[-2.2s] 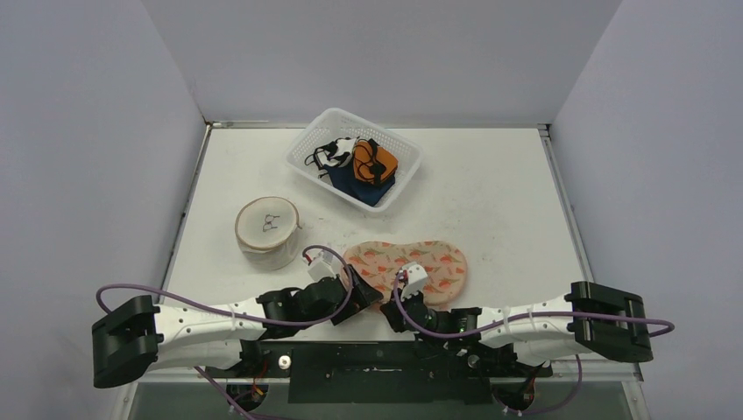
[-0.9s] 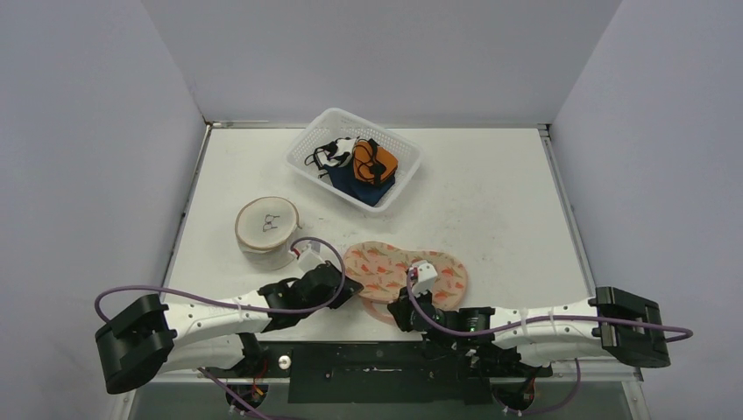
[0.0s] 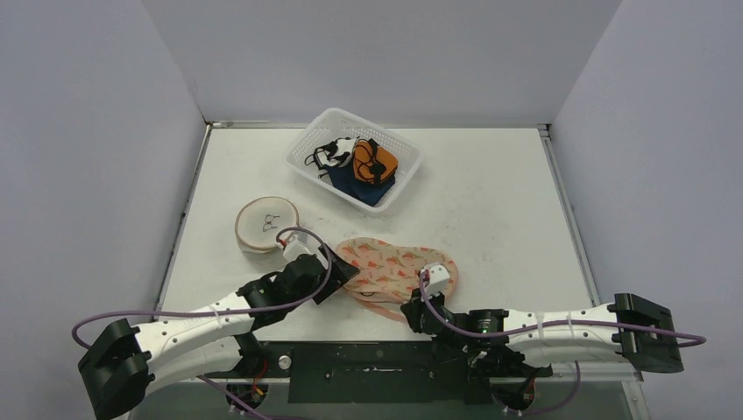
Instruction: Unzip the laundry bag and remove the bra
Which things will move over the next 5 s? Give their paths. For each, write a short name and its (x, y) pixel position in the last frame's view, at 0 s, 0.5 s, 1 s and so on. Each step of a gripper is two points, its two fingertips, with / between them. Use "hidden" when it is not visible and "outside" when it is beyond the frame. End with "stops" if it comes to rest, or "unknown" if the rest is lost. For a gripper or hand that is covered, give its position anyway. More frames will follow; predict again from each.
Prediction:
peach patterned laundry bag: (396, 275) (392, 273) (392, 272) (391, 271) (389, 269) (385, 266) (381, 263) (378, 261) (373, 258) stops
robot's left gripper: (338, 284)/(357, 270) (356, 307)/(381, 295) (365, 295)/(386, 282) (373, 284)/(374, 283) (365, 280)/(367, 279) (357, 274)/(359, 273) (357, 273)/(375, 264) (345, 299)/(370, 287) (361, 301)/(375, 294) (367, 290)/(369, 289) (365, 286)/(367, 285)
robot's right gripper: (402, 307)/(405, 306) (392, 309)/(395, 307) (385, 309)/(388, 308) (385, 309)/(388, 307) (393, 309)/(396, 308) (402, 307)/(405, 306) (402, 309)/(405, 308) (384, 312)/(387, 311) (373, 311)/(376, 310) (374, 310)/(377, 308) (398, 308)/(400, 307)

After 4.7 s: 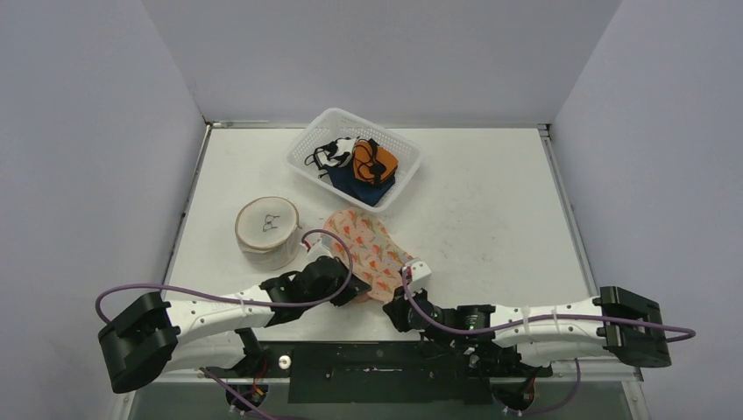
peach patterned laundry bag: (370, 255) (374, 256) (367, 256) (363, 256) (364, 257) (365, 258) (383, 257) (395, 253) stops
robot's left gripper: (367, 287)/(368, 286) (368, 286)/(369, 285) (354, 296)/(377, 287) (343, 317)/(367, 306) (345, 303)/(353, 298) (351, 295)/(353, 294) (363, 291)/(364, 290) (359, 290)/(382, 280) (352, 310)/(375, 298) (357, 296)/(359, 294) (357, 294)/(358, 292)
robot's right gripper: (384, 307)/(387, 306) (402, 309)/(405, 308) (392, 319)/(395, 317) (361, 321)/(364, 319) (355, 317)/(358, 315) (369, 315)/(371, 313) (395, 314)/(397, 313) (395, 314)/(397, 312) (367, 312)/(370, 310) (365, 313)/(368, 311) (375, 312)/(378, 311)

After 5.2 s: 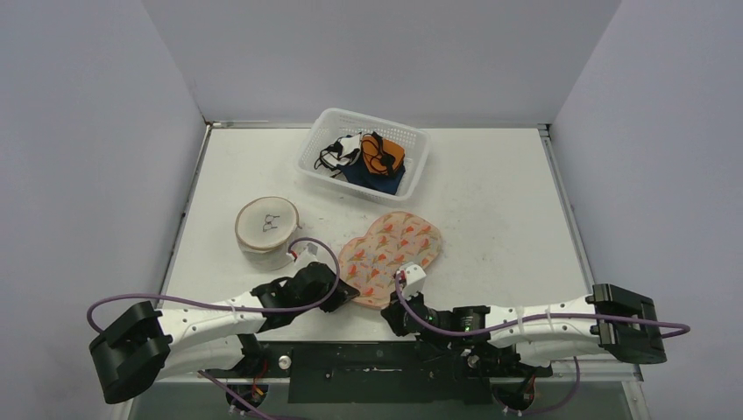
robot's left gripper: (355, 292)/(356, 291) (354, 293)/(356, 291) (355, 292)/(357, 291) (358, 290)/(359, 288) (363, 299)/(377, 288) (344, 304)/(367, 293) (327, 272)/(350, 262) (358, 271)/(366, 268) (372, 298)/(379, 298) (353, 295)/(378, 289) (326, 288)/(349, 279)
robot's right gripper: (382, 312)/(385, 311) (391, 311)/(394, 310) (394, 310)/(397, 309) (381, 307)/(409, 302) (397, 285)/(421, 292) (407, 276)/(429, 281) (410, 268)/(433, 273) (408, 259)/(431, 263) (398, 258)/(424, 258) (393, 259)/(425, 253) (368, 289)/(394, 272)

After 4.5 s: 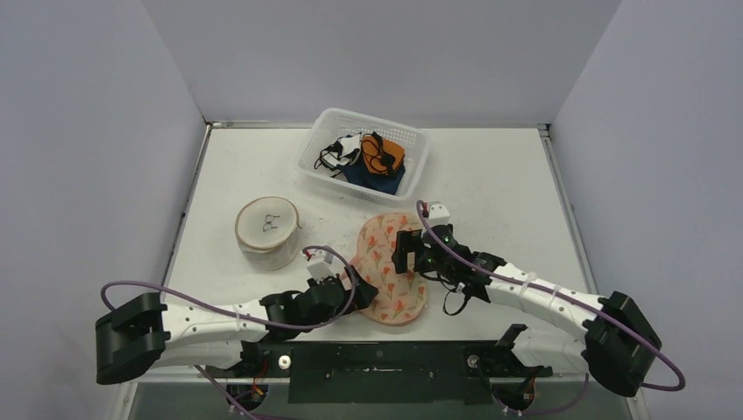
peach patterned laundry bag: (391, 267) (392, 266) (392, 266) (393, 266) (394, 266) (392, 266) (397, 267) (407, 265) (416, 265) (417, 266) (422, 269)
robot's left gripper: (351, 296)/(377, 289) (323, 286)/(346, 278) (302, 286)/(324, 276) (301, 289)/(323, 278) (301, 291)/(324, 280) (314, 288)/(340, 279) (342, 264)/(368, 257) (353, 266)/(377, 261) (353, 266)/(376, 260) (350, 268)/(373, 262) (345, 273)/(367, 267)
robot's right gripper: (393, 258)/(425, 252) (366, 291)/(392, 274) (344, 287)/(365, 272) (355, 292)/(368, 281) (364, 287)/(367, 285) (392, 269)/(396, 267) (441, 268)/(446, 268) (458, 271)/(462, 272) (444, 264)/(475, 270) (424, 243)/(460, 244) (431, 256)/(456, 259)

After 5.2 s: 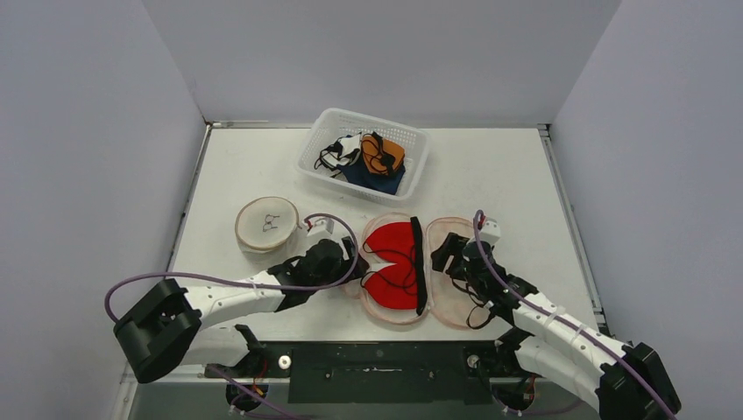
robot's left gripper: (345, 270)/(367, 264) (377, 256)/(388, 254) (379, 263)/(383, 262) (375, 264)/(378, 263) (374, 262)/(377, 261) (371, 257)/(374, 256) (388, 260)/(391, 259) (385, 264)/(387, 263) stops
robot's right gripper: (433, 255)/(456, 260) (416, 257)/(437, 259) (409, 261)/(429, 264) (405, 259)/(422, 263) (401, 255)/(419, 257) (404, 259)/(426, 261) (407, 252)/(429, 256) (400, 256)/(422, 260) (397, 258)/(418, 263) (396, 259)/(416, 265) (395, 260)/(412, 265)

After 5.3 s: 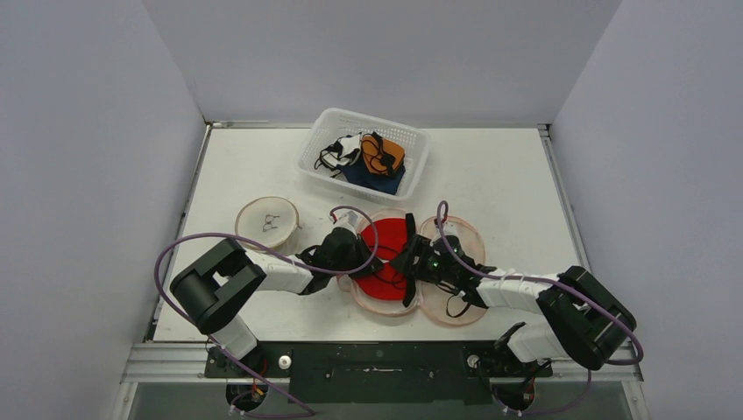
red bra with black straps: (384, 259) (381, 261) (380, 262) (380, 262) (379, 262) (381, 262) (394, 262) (403, 246) (392, 206) (371, 169) (346, 138)
robot's left gripper: (381, 264)/(383, 264) (381, 265)/(382, 264) (381, 259)/(383, 258) (378, 264)/(379, 263) (375, 267)/(377, 266) (375, 265)/(377, 264) (366, 253)/(367, 253) (353, 250)/(355, 249) (346, 255)/(347, 254) (332, 255)/(333, 254) (324, 261)/(325, 260)
robot's right gripper: (390, 262)/(408, 268) (393, 262)/(398, 263) (387, 256)/(403, 260) (387, 252)/(398, 257) (388, 255)/(395, 259) (391, 258)/(394, 259) (398, 246)/(401, 246) (400, 220)/(404, 220) (397, 172)/(400, 172) (378, 142)/(381, 144) (339, 108)/(341, 110)

